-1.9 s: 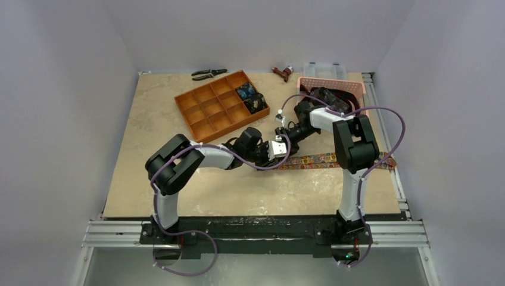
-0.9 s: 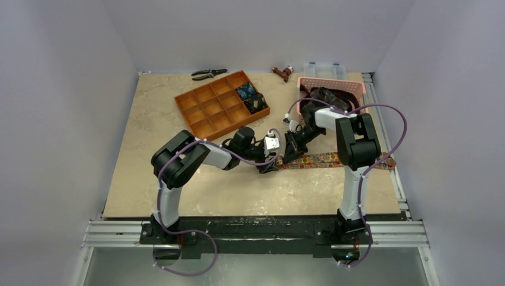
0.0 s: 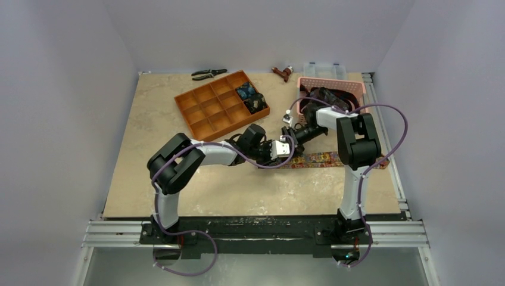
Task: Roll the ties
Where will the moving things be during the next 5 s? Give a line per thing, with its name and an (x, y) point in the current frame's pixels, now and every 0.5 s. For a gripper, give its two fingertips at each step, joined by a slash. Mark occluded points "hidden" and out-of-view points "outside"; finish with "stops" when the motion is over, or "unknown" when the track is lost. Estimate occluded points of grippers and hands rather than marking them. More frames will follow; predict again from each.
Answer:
robot's right gripper: (277, 158)/(281, 161) (277, 161)/(277, 161) (283, 164)/(283, 164) (282, 165)/(282, 165) (275, 162)/(279, 163) (275, 164)/(275, 164) (281, 165)/(281, 165) (280, 164)/(280, 164) (275, 160)/(279, 161) (280, 166)/(280, 166) (286, 167)/(286, 167)

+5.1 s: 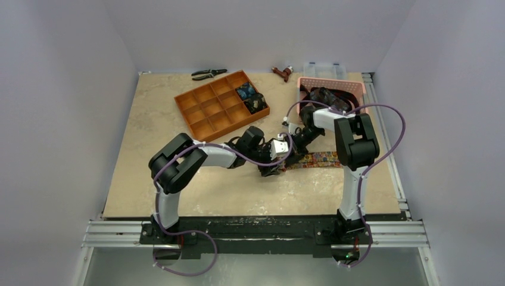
robot's right gripper: (286, 167)/(286, 167) (283, 170)/(283, 170) (281, 171)/(281, 171) (281, 171)/(281, 171) (284, 160)/(285, 160) (286, 165)/(287, 165) (279, 161)/(285, 162) (274, 164)/(275, 165) (280, 165)/(280, 165) (283, 165)/(283, 165) (282, 160)/(287, 159)

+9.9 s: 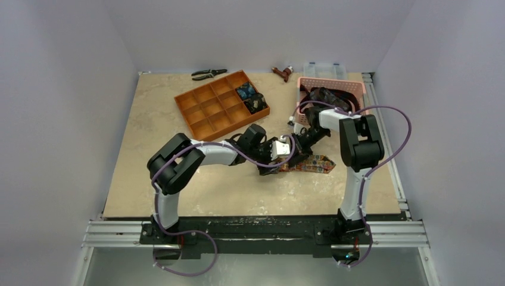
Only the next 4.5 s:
robot's left gripper: (276, 158)/(278, 172) (283, 158)/(285, 173) (286, 165)/(286, 173) (284, 164)/(284, 171) (279, 163)/(281, 169) (279, 164)/(280, 170) (279, 163)/(280, 170) (277, 159)/(279, 173) (281, 156)/(285, 174) (282, 165)/(283, 174)

